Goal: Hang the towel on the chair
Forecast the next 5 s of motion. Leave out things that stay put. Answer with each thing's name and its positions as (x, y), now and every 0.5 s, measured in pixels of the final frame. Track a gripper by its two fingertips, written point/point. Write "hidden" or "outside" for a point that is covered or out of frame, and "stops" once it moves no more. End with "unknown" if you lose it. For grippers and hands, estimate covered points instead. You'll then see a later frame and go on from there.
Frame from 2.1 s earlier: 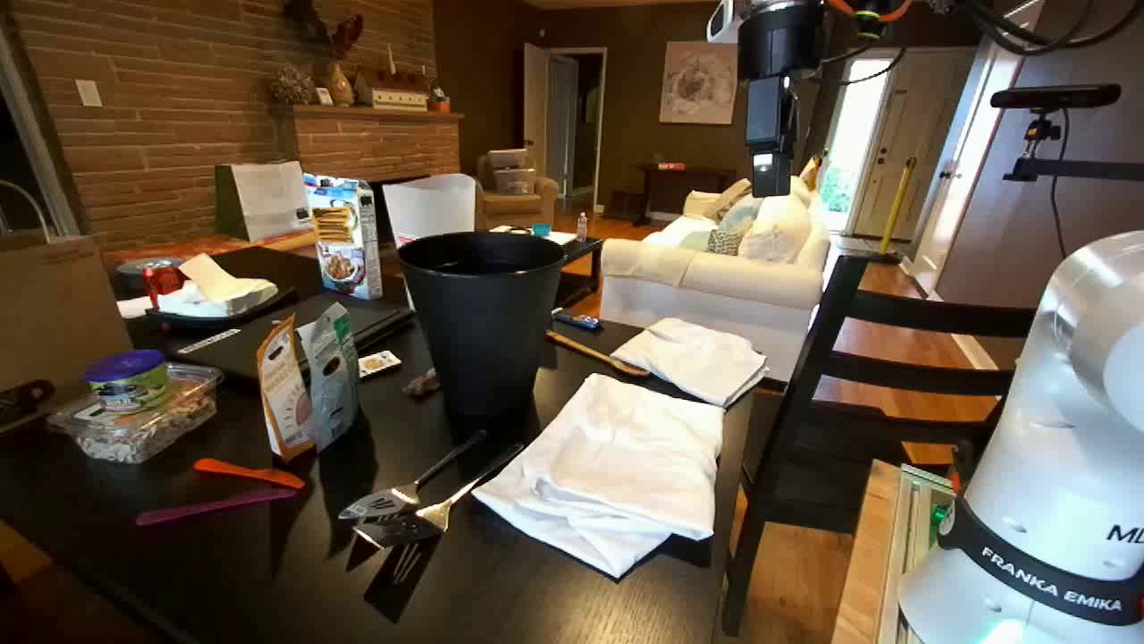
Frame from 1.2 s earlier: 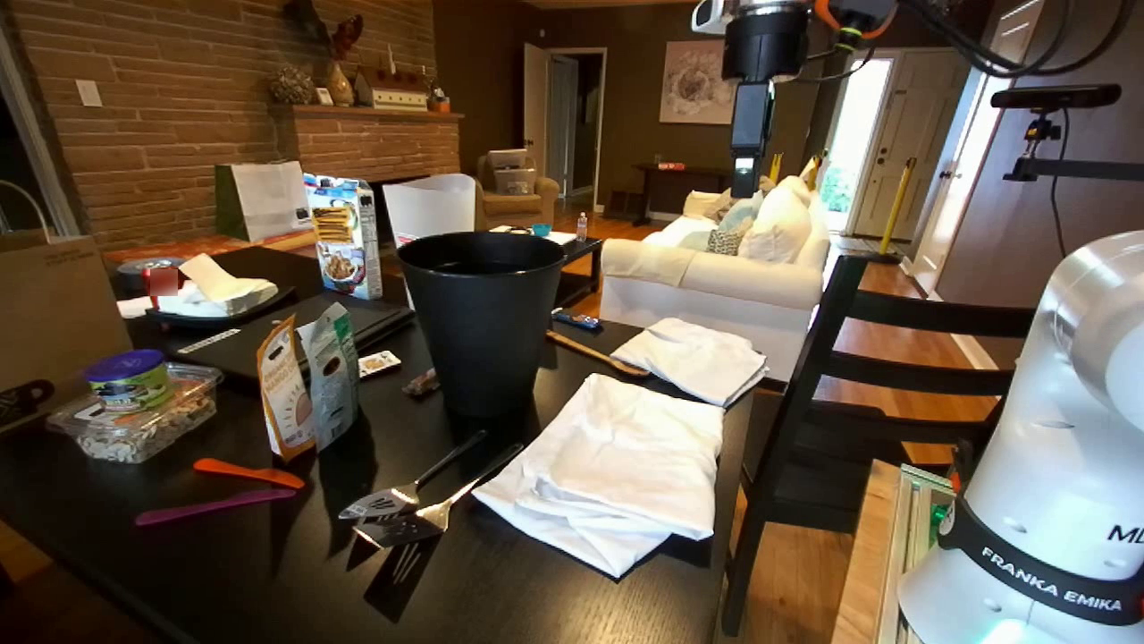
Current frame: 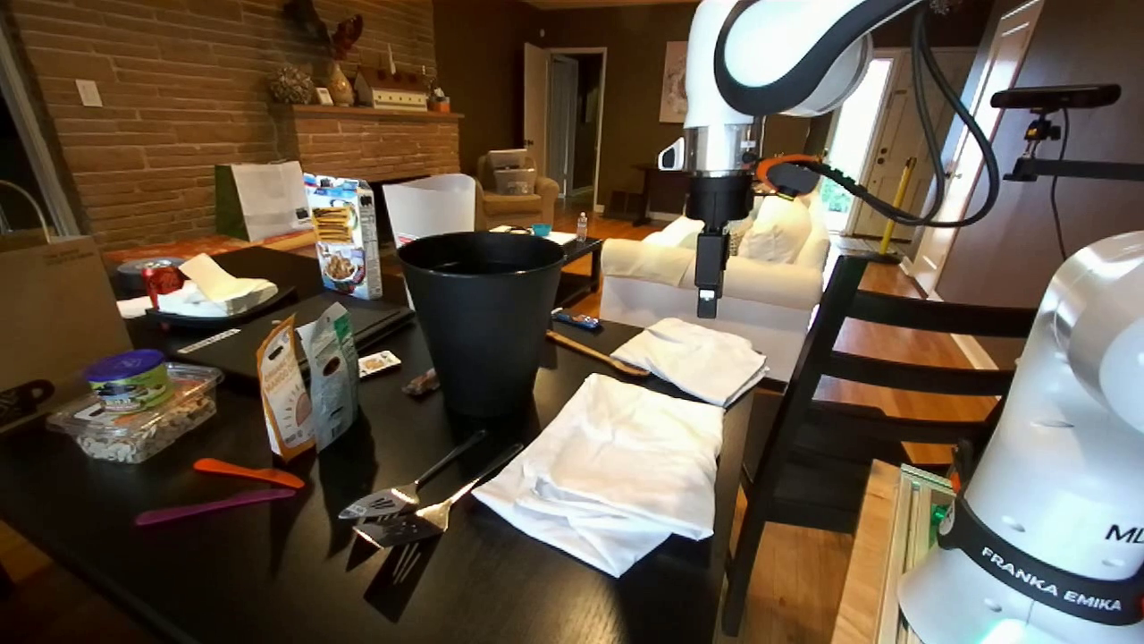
white folded towel: (613, 471) (613, 471) (613, 471) (613, 471) (613, 471) (613, 471) (622, 457) (634, 439) (672, 406) (706, 376) (711, 367)
gripper: (714, 297)/(707, 316) (705, 342)/(696, 362) (698, 374)/(690, 394) (667, 382)/(657, 399) (650, 388)/(641, 404) (649, 399)/(643, 409) (654, 393)/(654, 394) (671, 358)/(670, 358) (701, 316)/(700, 317) (731, 277)/(731, 277) (731, 272)/(731, 273)

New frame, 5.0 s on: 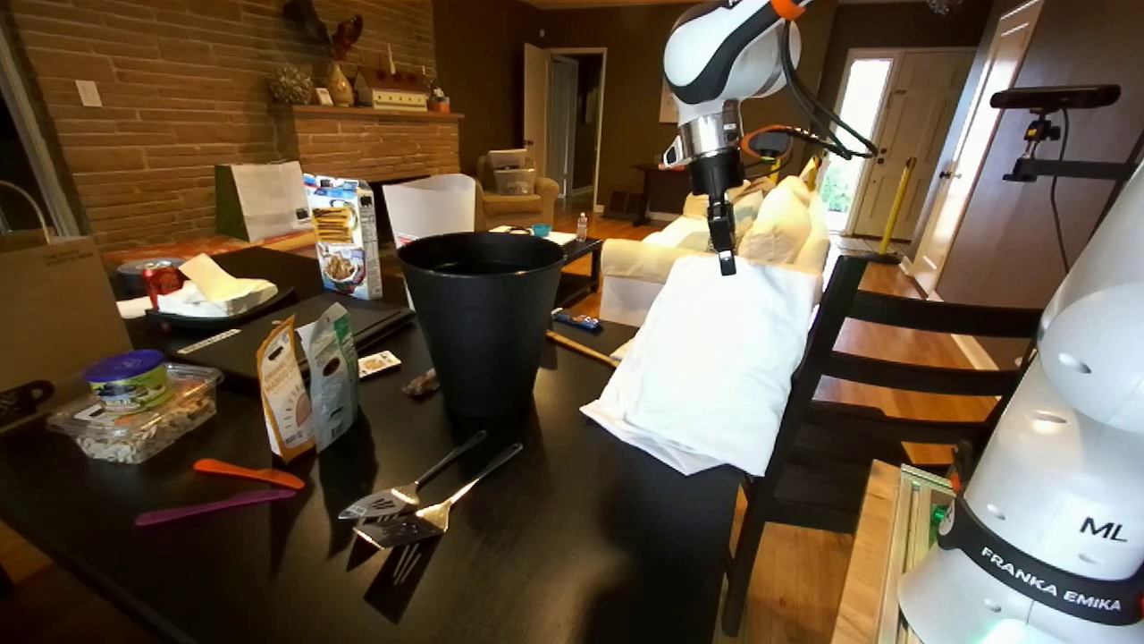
white folded towel: (711, 367) (754, 348) (802, 326) (854, 303) (896, 290) (917, 285) (901, 296) (899, 305) (908, 306) (909, 312) (904, 321)
gripper: (731, 272)/(731, 273) (752, 257)/(752, 258) (823, 223)/(823, 223) (881, 194)/(883, 194) (926, 175)/(927, 175) (943, 174)/(944, 173) (921, 193)/(922, 193) (922, 205)/(922, 206) (925, 206)/(924, 207) (919, 220)/(918, 220) (912, 234)/(911, 235)

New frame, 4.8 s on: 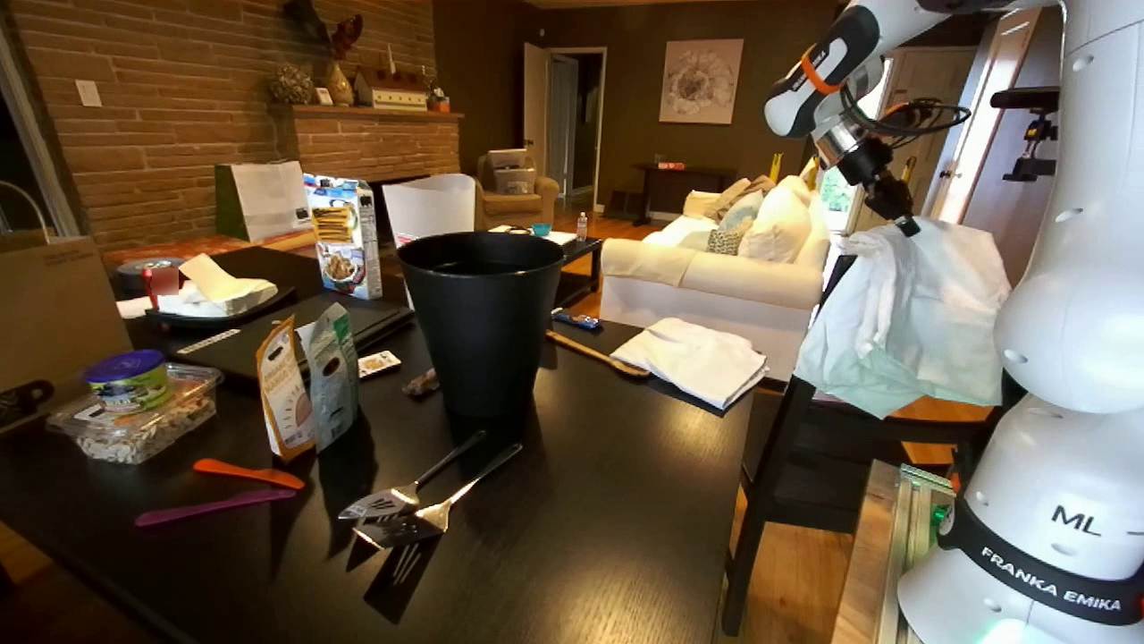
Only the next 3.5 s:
gripper: (918, 229)/(917, 229) (892, 247)/(891, 247) (878, 264)/(877, 265) (877, 272)/(876, 273) (879, 268)/(872, 275) (880, 257)/(866, 269) (873, 234)/(858, 244) (871, 186)/(847, 197)

